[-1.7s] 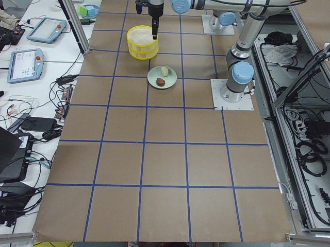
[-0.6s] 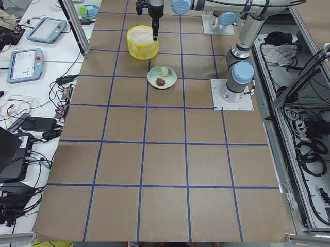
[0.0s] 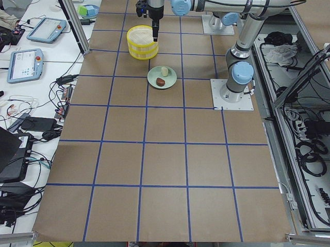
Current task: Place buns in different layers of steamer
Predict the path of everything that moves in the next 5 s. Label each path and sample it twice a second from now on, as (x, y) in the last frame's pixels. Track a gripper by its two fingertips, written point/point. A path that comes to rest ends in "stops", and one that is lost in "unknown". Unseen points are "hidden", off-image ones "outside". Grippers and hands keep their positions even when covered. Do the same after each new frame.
yellow steamer tier: (142, 38) (142, 38) (142, 39) (143, 31) (147, 16) (150, 12) (153, 7) (156, 3) stops
pale cream bun: (164, 72) (164, 72) (164, 72) (164, 72) (164, 72) (164, 72) (164, 72) (164, 72) (161, 67) (157, 62) (153, 55)
robot's left gripper: (156, 42)/(156, 32) (156, 46)/(157, 36) (158, 58)/(159, 49) (159, 64)/(164, 54) (158, 71)/(164, 61) (158, 74)/(164, 64) (160, 74)/(165, 64) (160, 74)/(166, 65) (163, 73)/(165, 69) (159, 66)/(159, 65) (153, 55)/(153, 54)
robot's right gripper: (146, 17)/(148, 9) (144, 32)/(146, 25) (144, 32)/(145, 29) (145, 26)/(145, 25) (149, 8)/(149, 7) outside outside stops

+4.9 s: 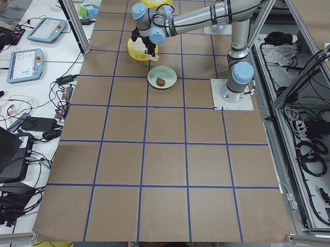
yellow steamer tier: (157, 2) (157, 2) (157, 2) (157, 2) (157, 2) (157, 2) (157, 2) (157, 2) (156, 4) (150, 14) (144, 24)
pale cream bun: (155, 58) (148, 47) (142, 41) (141, 45) (140, 49) (140, 49) hidden hidden hidden hidden hidden
robot's left gripper: (154, 57)/(154, 57) (146, 44)/(146, 43) (140, 38)/(140, 38) (139, 40)/(139, 40) (138, 44)/(139, 37) (138, 47)/(139, 36) (141, 59)/(144, 49) (151, 72)/(156, 63) (153, 77)/(159, 68) (154, 80)/(161, 71) (156, 82)/(163, 74)
robot's right gripper: outside outside outside outside outside outside outside outside outside outside (149, 16)/(149, 15)

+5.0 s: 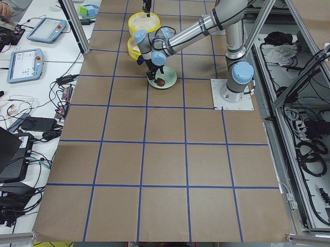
yellow steamer tier: (144, 25) (143, 29) (142, 33) (141, 37) stops
brown bun: (160, 82) (160, 80) (159, 78) (157, 74) (155, 67) (155, 67) (155, 67) (155, 66) (154, 64) (153, 61) (147, 43)
robot's left gripper: (157, 83)/(163, 74) (158, 84)/(163, 77) (158, 80)/(160, 79) (155, 73)/(156, 72) (154, 67)/(154, 66) (153, 67)/(154, 66) (153, 67)/(154, 66) (153, 67)/(154, 66) (153, 67)/(154, 66) (151, 60)/(152, 59) (145, 40)/(145, 39)
robot's right gripper: (149, 17)/(149, 17) (147, 24)/(148, 24) (147, 27)/(147, 26) (146, 28)/(147, 27) (145, 30)/(145, 29) (146, 31)/(146, 30) (147, 31)/(147, 30) (147, 31)/(147, 30) (145, 21)/(148, 15) outside outside

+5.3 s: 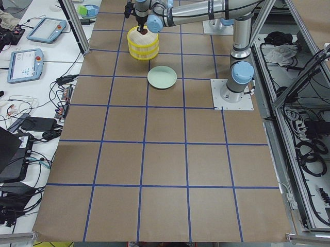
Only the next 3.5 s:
brown bun: (143, 31) (142, 31) (142, 36) (141, 41) (142, 42) stops
robot's left gripper: (142, 32)/(142, 31) (142, 31)/(142, 30) (140, 32)/(142, 26) (140, 37)/(143, 26) (145, 44)/(147, 35) (151, 47)/(152, 37) (156, 42)/(156, 33) (159, 39)/(159, 29)

